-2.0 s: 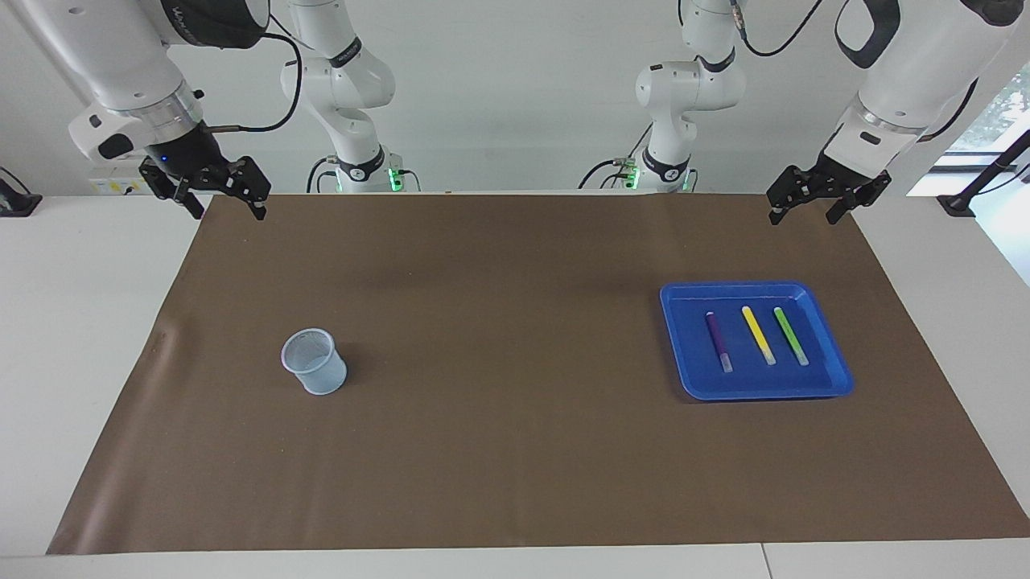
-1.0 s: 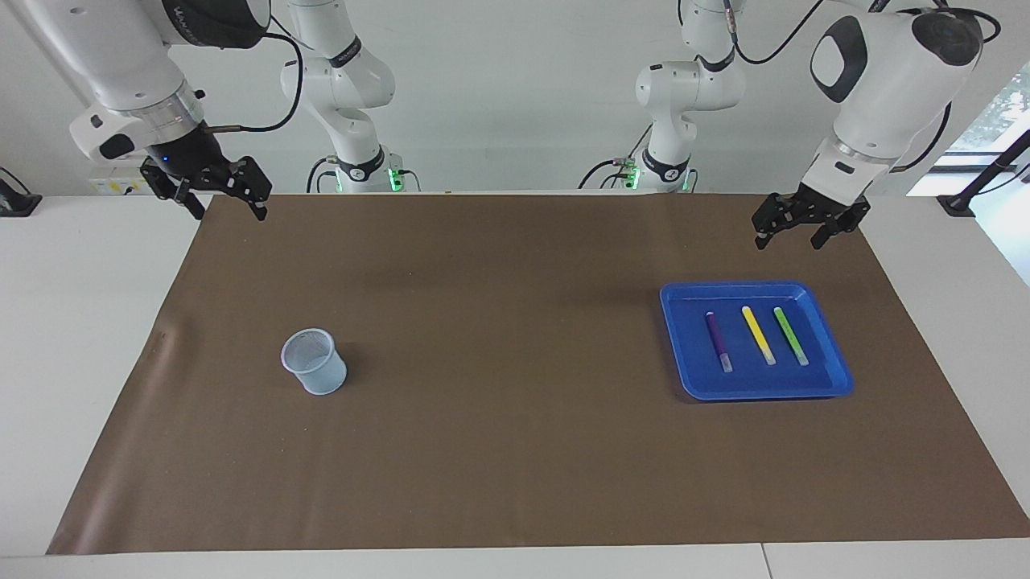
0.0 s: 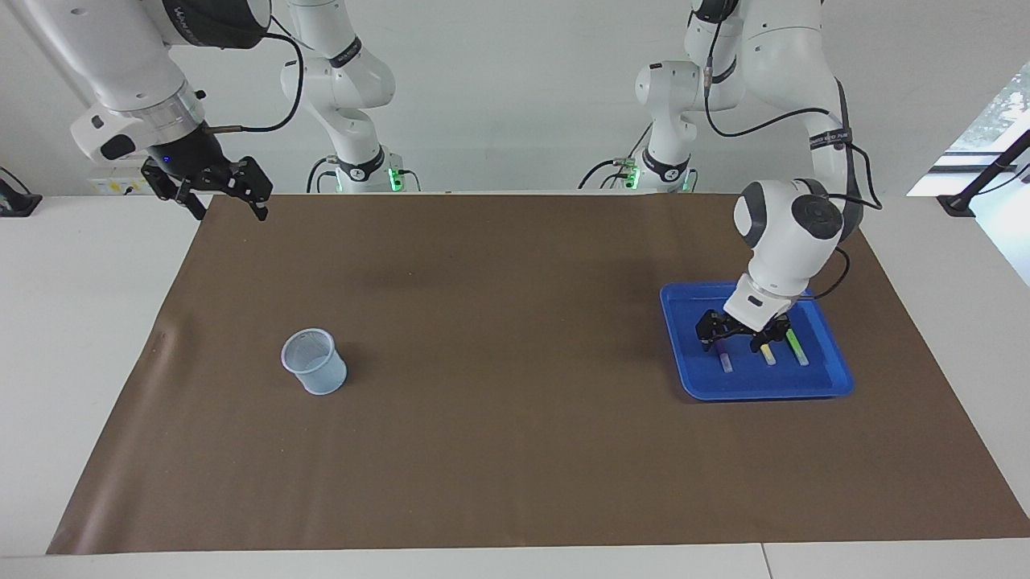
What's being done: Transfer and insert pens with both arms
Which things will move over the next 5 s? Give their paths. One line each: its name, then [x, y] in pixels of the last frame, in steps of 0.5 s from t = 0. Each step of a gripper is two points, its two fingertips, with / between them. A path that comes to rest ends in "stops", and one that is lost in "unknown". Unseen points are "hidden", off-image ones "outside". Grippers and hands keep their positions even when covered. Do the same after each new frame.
purple pen: [719, 341] [719, 341] [721, 340] [727, 327] [723, 299] [662, 290] [587, 271] [534, 254] [518, 247] [509, 243] [510, 244]
robot's left gripper: [706, 349]/[751, 350] [704, 354]/[746, 354] [719, 357]/[728, 357] [728, 345]/[736, 344] [731, 315]/[737, 311] [667, 305]/[669, 299] [593, 285]/[594, 278] [548, 269]/[548, 262] [522, 256]/[522, 250] stops
robot's right gripper: [204, 216]/[261, 216] [204, 216]/[262, 216] [204, 216]/[262, 216] [212, 217]/[269, 216] [251, 219]/[302, 209] [332, 230]/[376, 213] [369, 212]/[405, 187] [434, 225]/[462, 201] [471, 226]/[498, 210] [478, 231]/[496, 220] [486, 229]/[492, 226]

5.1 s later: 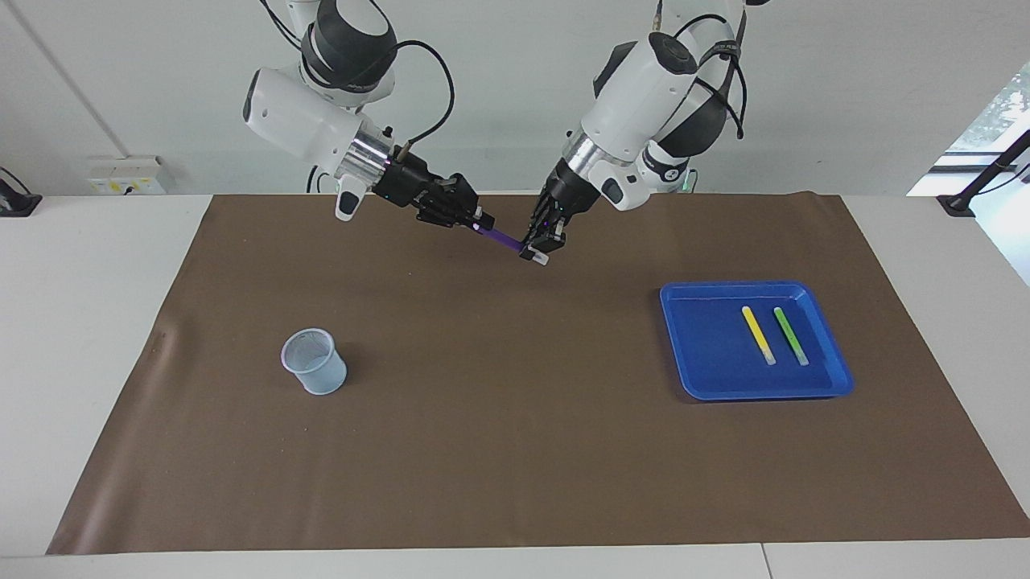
purple pen: [510, 244] [500, 244] [422, 271] [343, 299] [295, 321] [304, 333] [306, 337] [311, 339] [318, 344] [322, 346] [316, 353]
robot's left gripper: [524, 257]/[524, 250] [529, 265]/[537, 241] [588, 284]/[621, 269] [679, 302]/[721, 300] [748, 325]/[790, 327] [738, 346]/[776, 347] [750, 349]/[763, 349] [754, 341]/[758, 340] [753, 344]/[757, 343] [752, 359]/[756, 358] [746, 359]/[763, 357]
robot's right gripper: [486, 229]/[492, 226] [475, 229]/[481, 225] [369, 249]/[379, 246] [300, 282]/[311, 279] [283, 306]/[294, 302] [295, 323]/[304, 319] [291, 330]/[301, 326] [301, 334]/[311, 330] [301, 335]/[312, 330] [286, 339]/[326, 322] [309, 327]/[355, 302]

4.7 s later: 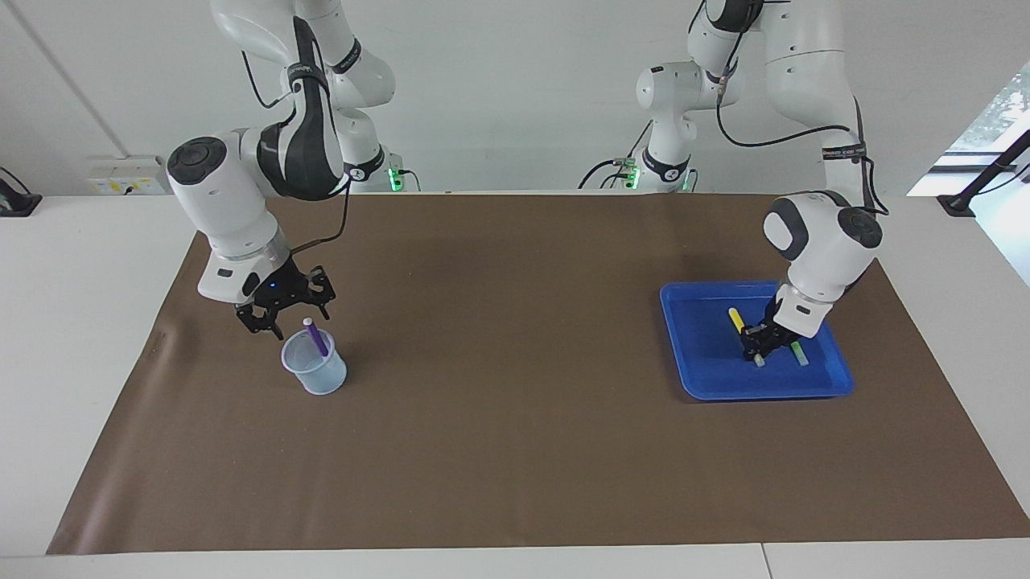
yellow pen: [747, 336] [744, 336] [740, 326] [707, 315] [645, 312] [582, 301] [565, 297] [548, 293] [538, 291] stops
robot's left gripper: [749, 359]/[760, 357] [748, 359]/[761, 357] [747, 351]/[754, 350] [720, 333]/[725, 330] [661, 331]/[664, 325] [597, 321]/[599, 315] [567, 316]/[569, 310] [555, 313]/[556, 307] stops
robot's right gripper: [283, 335]/[325, 317] [336, 318]/[384, 291] [423, 293]/[467, 273] [487, 272]/[526, 256] [516, 272]/[551, 262] [513, 283]/[544, 271] [520, 275]/[550, 263] [520, 278]/[546, 268] [517, 281]/[540, 273] [524, 283]/[531, 281] [525, 282]/[531, 280]

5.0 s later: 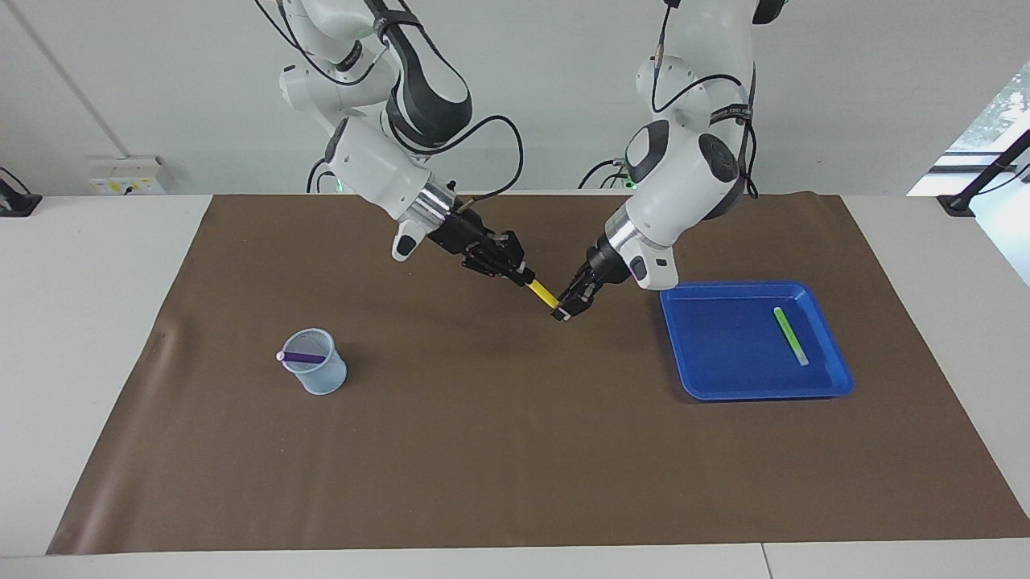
yellow pen: [538, 289] [483, 291] [349, 296] [314, 312] [302, 321] [312, 337] [319, 360] stops
green pen: [790, 336] [790, 336] [790, 336] [790, 336] [790, 336] [788, 336] [776, 328] [735, 318] [666, 308] [599, 303] [556, 300]
robot's left gripper: [556, 317]/[562, 305] [605, 343]/[632, 326] [702, 342]/[740, 339] [771, 337]/[815, 336] [774, 341]/[815, 341] [784, 342]/[796, 341] [777, 338]/[784, 337] [740, 324]/[746, 321] [659, 316]/[663, 311] [600, 310]/[602, 304] [555, 308]/[555, 302]
robot's right gripper: [525, 282]/[531, 280] [471, 284]/[479, 281] [336, 289]/[347, 284] [292, 314]/[302, 308] [293, 317]/[303, 312] [291, 318]/[307, 310] [285, 318]/[323, 298] [351, 308]/[397, 277] [403, 295]/[436, 274] [471, 281]/[497, 269] [500, 276]/[523, 266]

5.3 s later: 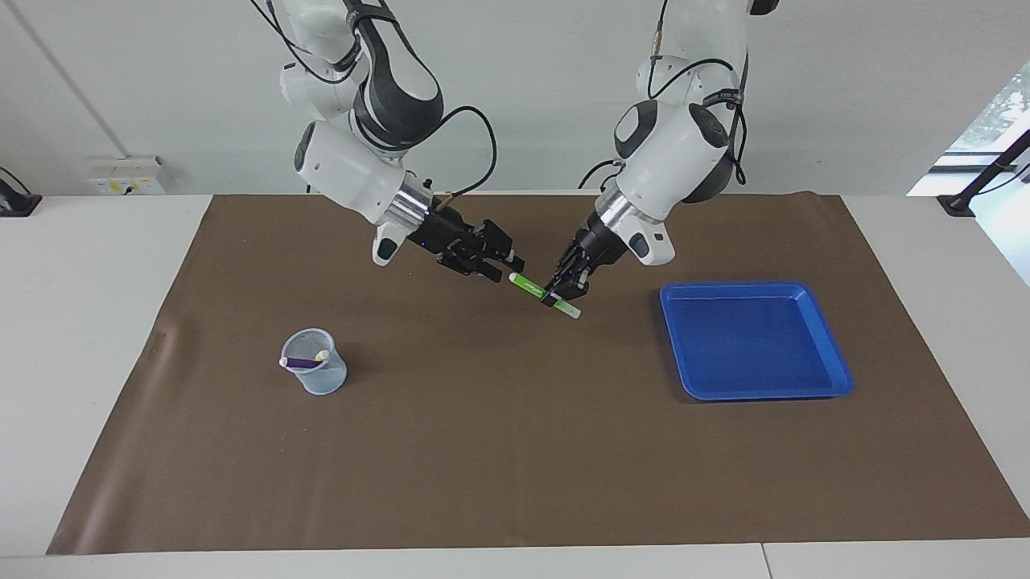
green pen: [544, 296] [534, 290] [533, 289] [533, 291] [532, 291] [491, 292] [394, 300] [322, 321] [296, 328] [310, 343] [317, 350]
robot's left gripper: [546, 303]/[546, 297] [533, 297]/[534, 291] [533, 297]/[533, 291] [532, 297]/[533, 291] [532, 298]/[533, 292] [548, 314]/[562, 290] [637, 333]/[666, 316] [737, 320]/[776, 313] [790, 263]/[837, 259] [798, 214]/[850, 213] [786, 205]/[838, 205]
robot's right gripper: [501, 278]/[521, 268] [503, 280]/[519, 272] [506, 279]/[519, 273] [507, 279]/[518, 274] [509, 279]/[515, 276] [486, 280]/[493, 277] [367, 293]/[377, 289] [308, 309]/[319, 304] [281, 326]/[292, 321] [288, 319]/[299, 313] [262, 309]/[309, 287]

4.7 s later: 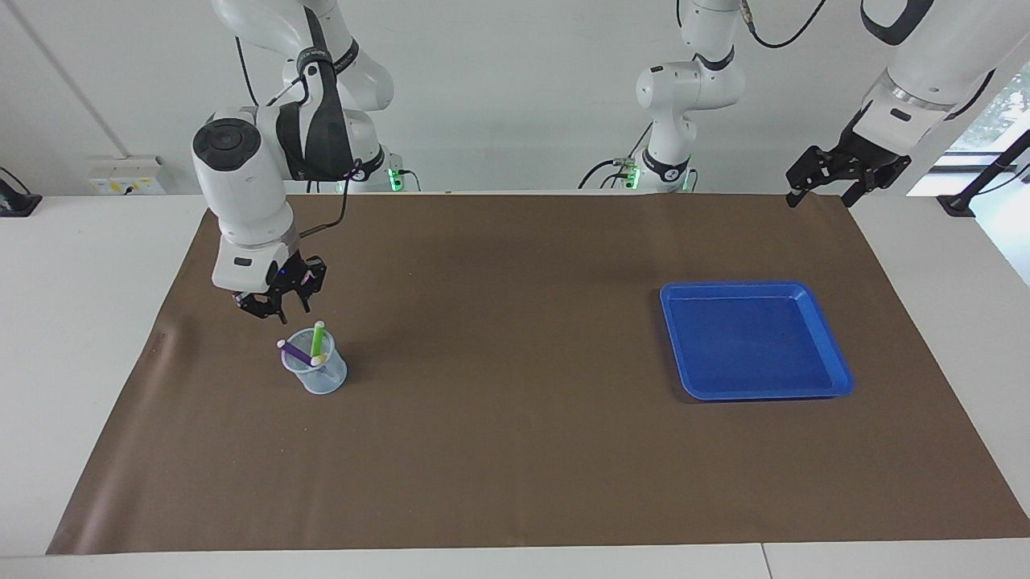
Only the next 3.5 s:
robot's right gripper: [285, 319]/[303, 310] [242, 280]/[301, 260] [212, 221]/[277, 209] [189, 217]/[252, 213] [202, 210]/[264, 204] [214, 208]/[276, 202] stops

